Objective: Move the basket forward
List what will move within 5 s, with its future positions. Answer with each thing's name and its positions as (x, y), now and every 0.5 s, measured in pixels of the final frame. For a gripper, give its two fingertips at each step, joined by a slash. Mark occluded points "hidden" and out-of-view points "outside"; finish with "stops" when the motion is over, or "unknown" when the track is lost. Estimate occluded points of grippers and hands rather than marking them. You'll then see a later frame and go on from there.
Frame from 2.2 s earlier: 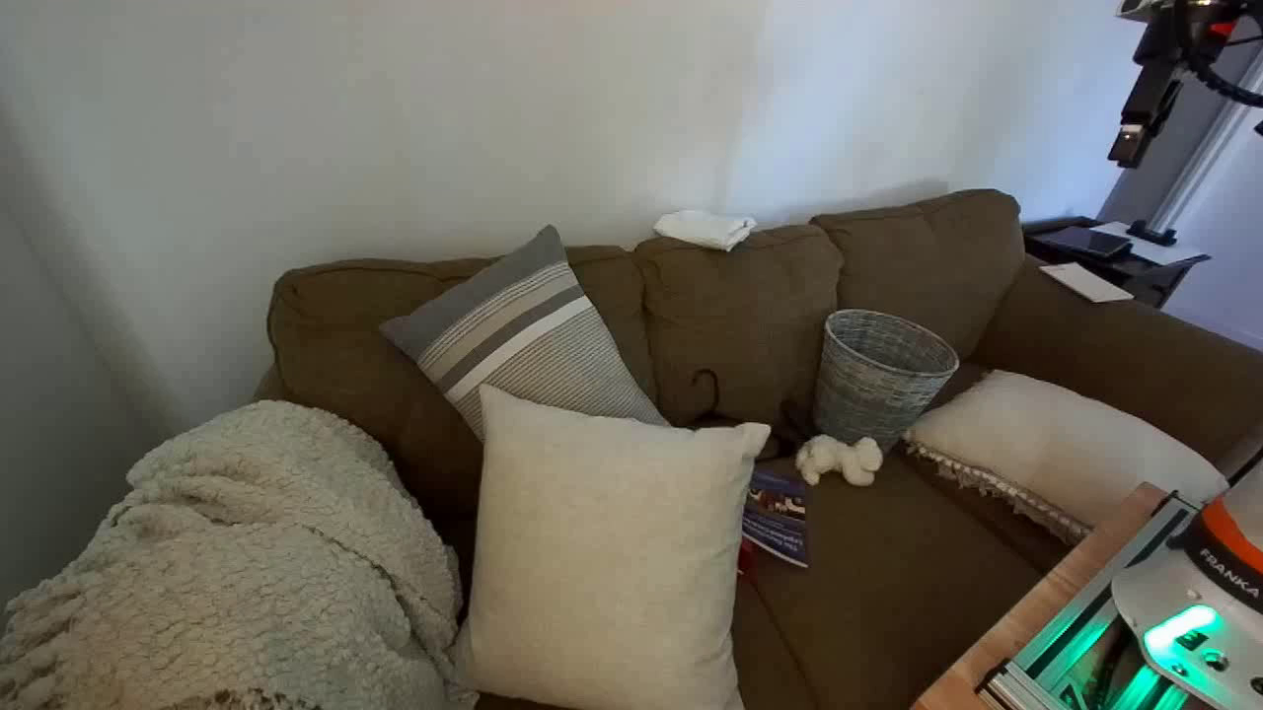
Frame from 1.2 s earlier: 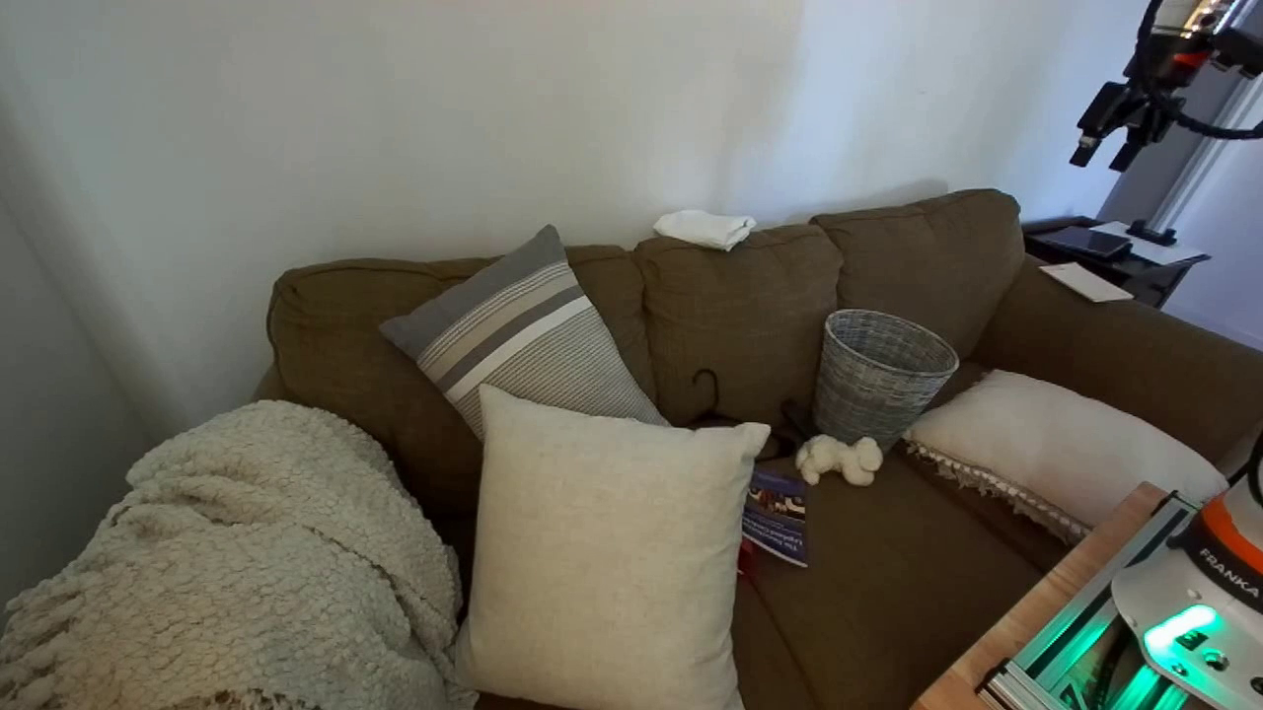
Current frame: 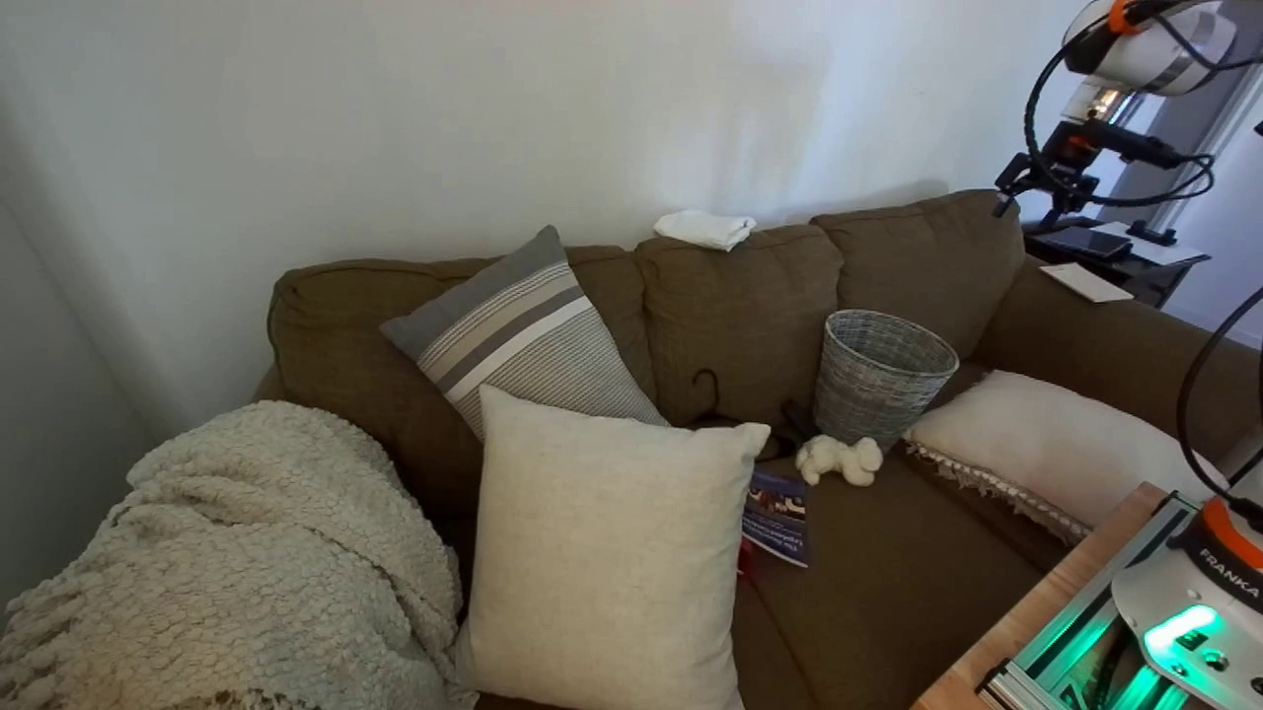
gripper: (1039, 232)/(997, 219) (971, 300)/(933, 282) (973, 342)/(933, 326) (952, 359)/(911, 349) (950, 356)/(911, 349) (948, 367)/(916, 364) (914, 356)/(902, 354) (918, 363)/(915, 362) (931, 357)/(906, 358) (940, 359)/(904, 362) (936, 360)/(924, 360)

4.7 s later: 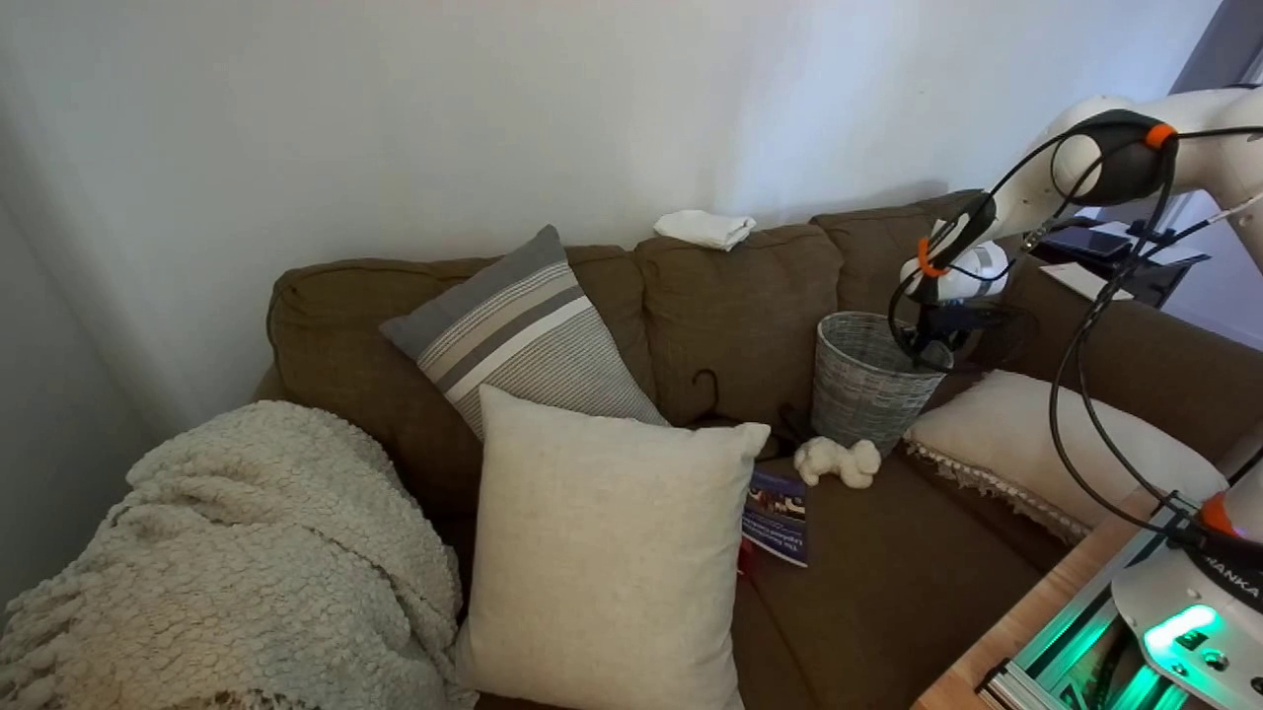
grey wicker basket: (876, 381) (883, 372) (891, 351) (901, 354) (917, 406) (918, 426) (913, 433) (909, 443) (926, 487) (923, 505) (920, 524)
gripper: (942, 363)/(917, 365) (924, 356)/(919, 356) (931, 335)/(927, 334) (957, 300)/(954, 299) (975, 358)/(971, 358) (956, 382)/(954, 383) (956, 383)/(953, 384) (934, 385)/(932, 386) (929, 415)/(929, 417) (912, 447)/(912, 448) (895, 455)/(895, 457)

